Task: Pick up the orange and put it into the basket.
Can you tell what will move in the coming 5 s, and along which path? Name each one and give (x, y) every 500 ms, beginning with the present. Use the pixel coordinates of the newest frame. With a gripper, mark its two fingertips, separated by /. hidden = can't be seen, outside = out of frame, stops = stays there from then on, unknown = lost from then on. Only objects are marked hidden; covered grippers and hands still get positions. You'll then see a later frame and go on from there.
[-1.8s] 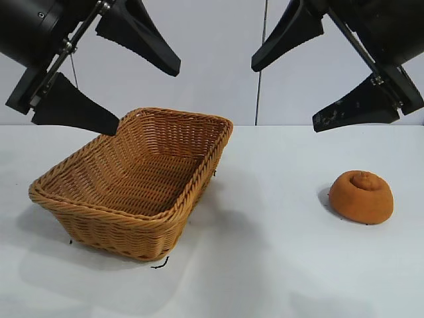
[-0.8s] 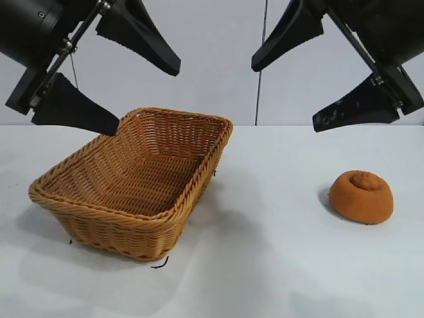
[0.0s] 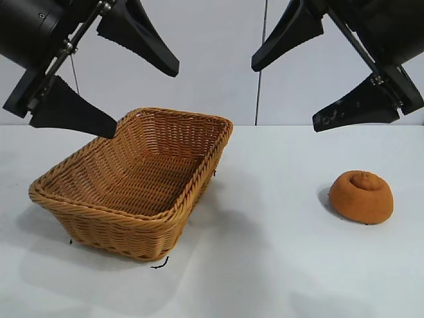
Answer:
brown wicker basket: (132, 183) (132, 183) (132, 183) (132, 183) (132, 183) (132, 183) (132, 183) (133, 183) (167, 180) (173, 167) (158, 150)
left gripper: (113, 133)/(176, 72) (86, 163)/(157, 91) (38, 185)/(118, 108) (41, 221)/(117, 146) (69, 251)/(135, 182) (77, 265)/(138, 201) (82, 264)/(139, 201) (91, 252)/(132, 207) (104, 242)/(120, 220) (89, 216)/(99, 204) (62, 180)/(75, 176)

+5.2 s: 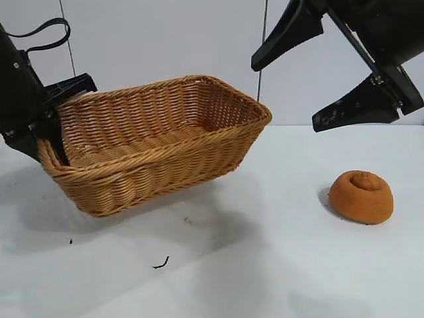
brown wicker basket: (154, 144) (173, 150) (170, 172) (171, 189) (171, 194) stops
left gripper: (53, 168)/(68, 166) (70, 152)/(86, 156) (70, 166)/(87, 172) (72, 184)/(88, 190) (72, 190)/(94, 195) (58, 191)/(114, 186) (45, 128)/(110, 120) (5, 111)/(40, 107) outside outside outside

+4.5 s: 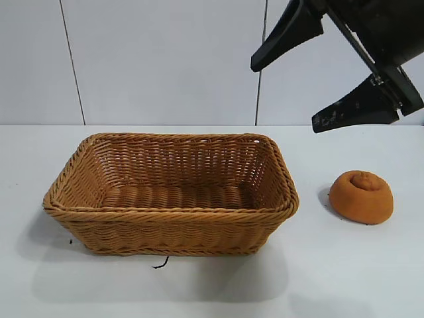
soft toy orange: (361, 197) (361, 197) (361, 197) (361, 197) (361, 197) (361, 198) (360, 198) (358, 199) (363, 196) (385, 153) (365, 98)
right gripper: (253, 67)/(314, 127) (252, 66)/(313, 126) (252, 64)/(312, 125) (280, 76)/(347, 116) (334, 98)/(403, 108) (349, 120)/(421, 117) (345, 155)/(413, 154) (342, 189)/(405, 191) (356, 199)/(394, 195) (379, 155)/(405, 149) (358, 101)/(388, 91)

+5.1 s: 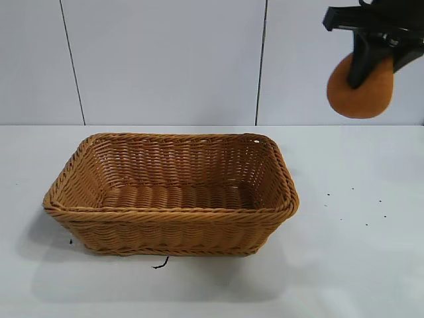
soft toy orange: (360, 85) (276, 106) (192, 128) (184, 184) (187, 189) (189, 191) stops
right gripper: (353, 87)/(384, 77) (270, 110)/(298, 100) (187, 133)/(213, 123) (179, 188)/(201, 176) (175, 167)/(216, 154) (178, 116)/(237, 101) (236, 92)/(294, 81) (313, 96)/(356, 88) (389, 100)/(419, 96) outside outside

